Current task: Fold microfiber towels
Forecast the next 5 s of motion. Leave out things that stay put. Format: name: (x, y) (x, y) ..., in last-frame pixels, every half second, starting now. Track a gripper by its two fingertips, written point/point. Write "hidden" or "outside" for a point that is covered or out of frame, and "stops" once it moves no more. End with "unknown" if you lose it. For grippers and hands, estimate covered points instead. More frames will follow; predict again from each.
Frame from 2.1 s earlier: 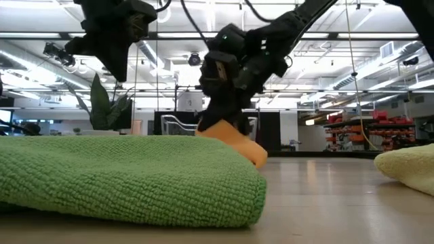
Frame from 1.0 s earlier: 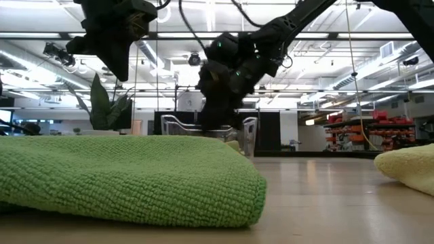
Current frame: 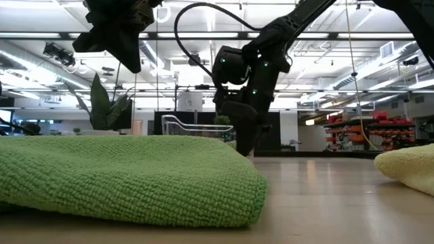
orange microfiber towel: hidden (239, 159) (239, 159) (240, 159) (243, 159) (246, 159) (247, 159) (251, 159) stops
robot's left gripper: (137, 73)/(139, 72) (135, 74)/(137, 73) (160, 80)/(161, 79) (159, 79)/(160, 78) (163, 78)/(164, 76) (144, 88)/(146, 87) (148, 93)/(149, 92) (150, 99)/(151, 99) (147, 101)/(149, 100) (196, 90)/(199, 87) (229, 113)/(239, 106)
robot's right gripper: (241, 161)/(241, 161) (286, 137)/(286, 137) (254, 131)/(254, 131) (248, 142)/(248, 142) (254, 163)/(254, 163) (302, 153)/(302, 153) (280, 151)/(280, 151) (310, 164)/(310, 164) (312, 160)/(312, 160) (272, 97)/(273, 97) (297, 82)/(298, 85)

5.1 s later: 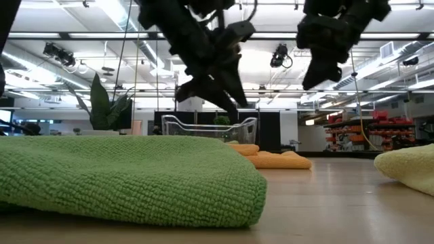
orange microfiber towel: (251, 159) (251, 159) (251, 159) (251, 159) (250, 159) (248, 156) (245, 153) (243, 153) (240, 153) stops
robot's left gripper: (236, 112)/(246, 105) (245, 134)/(254, 132) (240, 143)/(249, 143) (237, 150)/(245, 150) (234, 159)/(240, 159) (247, 145)/(247, 145) (227, 135)/(228, 135) (213, 136)/(213, 136) (205, 135)/(207, 136) (202, 134)/(209, 137) (192, 122)/(201, 126)
robot's right gripper: (304, 87)/(305, 91) (308, 90)/(308, 94) (305, 91)/(305, 95) (303, 90)/(303, 94) (303, 90)/(304, 94) (304, 90)/(304, 94) (307, 93)/(307, 96) (318, 97)/(318, 101) stops

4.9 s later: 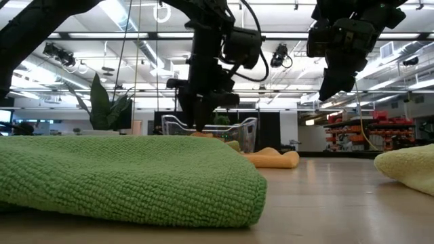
robot's left gripper: (190, 127)/(199, 131) (196, 100)/(205, 102) (197, 78)/(205, 79) (194, 61)/(201, 62) (196, 58)/(203, 59) (203, 57)/(209, 57) (205, 57)/(211, 57) stops
robot's right gripper: (322, 96)/(321, 100) (307, 111)/(308, 115) (282, 132)/(286, 136) (275, 141)/(279, 145) (276, 142)/(281, 147) (274, 143)/(281, 149) (274, 145)/(281, 151) (266, 152)/(273, 159) (269, 157)/(274, 161) (270, 159)/(271, 159) (271, 142)/(271, 142)

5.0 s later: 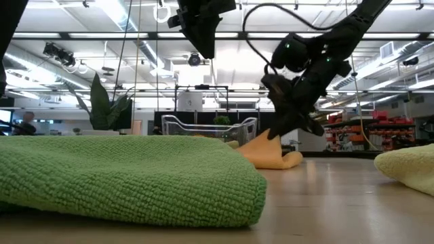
orange microfiber towel: (245, 151) (256, 154) (268, 156) (284, 158) (296, 159) (296, 160) (296, 159) (296, 159) (297, 159) (298, 159) (290, 158)
robot's left gripper: (208, 58)/(212, 58) (207, 61)/(210, 61) (206, 66)/(209, 66) (201, 75)/(204, 75) (196, 86)/(199, 86) (194, 118)/(198, 117) (233, 104)/(241, 98) (223, 130)/(231, 128) (260, 150)/(263, 149) (253, 180)/(255, 180) (247, 176)/(249, 176)
robot's right gripper: (271, 140)/(271, 140) (286, 136)/(286, 136) (304, 141)/(305, 141) (330, 151)/(332, 154) (360, 157)/(366, 164) (367, 147)/(374, 154) (328, 110)/(334, 119) (321, 82)/(324, 93) stops

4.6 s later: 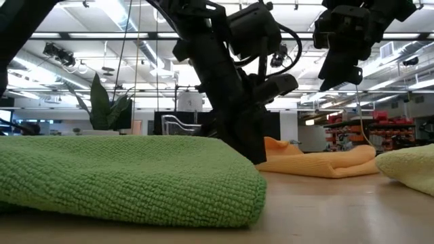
orange microfiber towel: (298, 159) (288, 158) (278, 157) stops
robot's left gripper: (252, 180)/(255, 180) (246, 176)/(248, 176) (243, 153)/(246, 152) (216, 149)/(217, 148) (207, 150)/(210, 149) (209, 149)/(212, 148) (211, 148)/(212, 148) (210, 149)/(213, 148) (222, 138)/(223, 138) (183, 60)/(187, 58) (121, 53)/(121, 53)
robot's right gripper: (320, 79)/(322, 90) (320, 79)/(322, 90) (331, 97)/(334, 105) (346, 125)/(346, 125) (357, 166)/(357, 166) (342, 164)/(342, 164) (337, 152)/(337, 152) (349, 153)/(349, 154) (325, 106)/(324, 107) (320, 97)/(320, 98) (319, 97)/(319, 98)

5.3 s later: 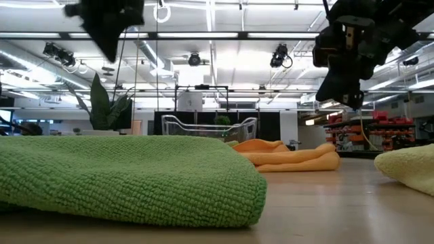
orange microfiber towel: (277, 157) (277, 157) (277, 157) (277, 157) (277, 157) (277, 157) (278, 157) (288, 157) (301, 158) (306, 158) (309, 158)
robot's left gripper: (112, 62)/(113, 63) (153, 111)/(155, 109) (178, 130)/(183, 125) (202, 148)/(210, 140) (221, 161)/(234, 147) (218, 166)/(234, 151) (220, 165)/(236, 150) (245, 168)/(261, 151) (252, 172)/(268, 154) (261, 164)/(275, 148) (260, 165)/(274, 149)
robot's right gripper: (317, 98)/(317, 99) (315, 92)/(315, 94) (316, 90)/(316, 92) (317, 87)/(316, 96) (317, 86)/(317, 96) (319, 84)/(318, 94) (316, 83)/(315, 93) (317, 80)/(316, 91) (316, 82)/(317, 93) (335, 128)/(340, 134) (342, 167)/(343, 168)

